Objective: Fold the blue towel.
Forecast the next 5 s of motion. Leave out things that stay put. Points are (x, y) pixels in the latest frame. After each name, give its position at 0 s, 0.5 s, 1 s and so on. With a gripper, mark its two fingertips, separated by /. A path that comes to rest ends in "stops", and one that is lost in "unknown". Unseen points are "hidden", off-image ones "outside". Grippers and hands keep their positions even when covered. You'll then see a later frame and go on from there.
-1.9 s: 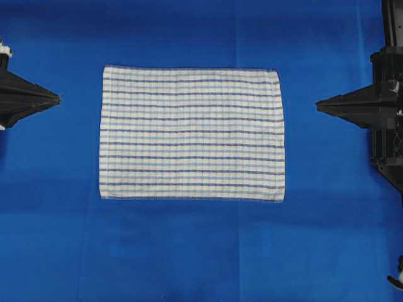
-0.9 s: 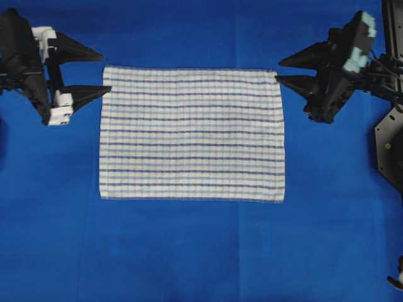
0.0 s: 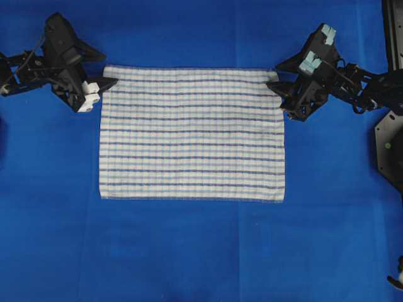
blue-striped white towel: (192, 134) (192, 134) (192, 134) (192, 133) (192, 140) (192, 153) (191, 162) stops
robot's left gripper: (103, 57)/(117, 83) (113, 73)/(115, 76) (114, 76)/(116, 79) (113, 72)/(115, 75) (112, 92)/(113, 96) (106, 132)/(106, 136) (102, 157)/(101, 161) (102, 154)/(100, 167) (102, 138)/(99, 170) (118, 104)/(121, 134) (124, 112)/(127, 139)
robot's right gripper: (267, 85)/(281, 66) (273, 77)/(276, 74) (272, 78)/(273, 76) (273, 73)/(274, 72) (281, 91)/(282, 89) (286, 126)/(287, 124) (288, 156)/(288, 154) (285, 167)/(285, 160) (282, 183)/(285, 148) (270, 136)/(281, 105) (260, 142)/(272, 114)

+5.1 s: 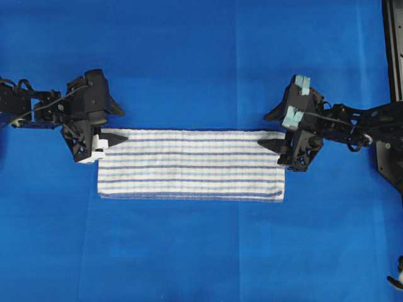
blue-striped white towel: (191, 165) (191, 164) (190, 161) (204, 152) (218, 142) (232, 133) (252, 125) (254, 123) (233, 125) (212, 122) (205, 118)
robot's left gripper: (123, 113)/(126, 140) (127, 132)/(127, 135) (122, 130)/(123, 133) (124, 127)/(124, 131) (163, 151)/(164, 155) (240, 172)/(241, 175) (268, 181)/(268, 185) (271, 185)/(272, 189) (232, 183)/(232, 187) (210, 185)/(212, 197) (204, 186)/(209, 214)
robot's right gripper: (260, 144)/(270, 118) (263, 137)/(264, 135) (262, 134)/(263, 132) (267, 135)/(267, 133) (257, 93)/(258, 91) (255, 53)/(256, 50) (262, 34)/(264, 32) (260, 30)/(261, 28) (225, 34)/(226, 32) (209, 35)/(210, 33) (192, 52)/(206, 21)

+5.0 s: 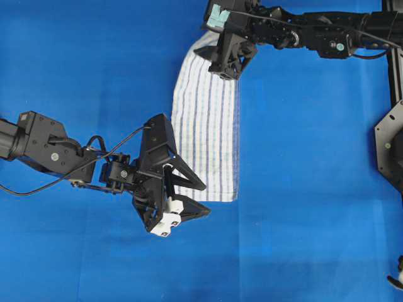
robot's left gripper: (204, 186)/(209, 214) (194, 178)/(199, 206) (181, 124)/(183, 157) (173, 87)/(178, 119) (171, 38)/(181, 67) (174, 18)/(186, 44) (177, 22)/(189, 44) (184, 36)/(186, 40) (185, 37)/(187, 41) (190, 33)/(192, 38) (184, 48)/(186, 53)
robot's right gripper: (191, 52)/(207, 20) (193, 46)/(209, 11) (228, 62)/(243, 23) (247, 82)/(260, 42) (238, 55)/(256, 20) (232, 43)/(253, 13) (232, 45)/(252, 21) (237, 40)/(241, 34) (236, 41)/(238, 38) (237, 29)/(239, 27) (235, 52)/(237, 49)

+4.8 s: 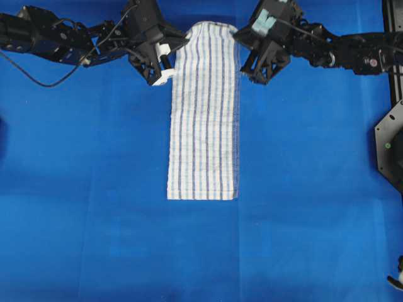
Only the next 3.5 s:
blue-striped white towel: (205, 113) (204, 131) (204, 145) (203, 148) (202, 151) (201, 155) stops
robot's left gripper: (187, 39)/(189, 43) (181, 83)/(182, 88) (181, 138)/(181, 143) (176, 165)/(176, 170) (177, 164)/(176, 172) (177, 148)/(173, 190) (155, 134)/(149, 181) (104, 119)/(96, 166)
robot's right gripper: (235, 38)/(237, 36) (241, 84)/(243, 81) (241, 130)/(242, 127) (238, 155)/(239, 152) (239, 166)/(241, 155) (236, 178)/(241, 140) (257, 169)/(258, 124) (311, 162)/(305, 114)

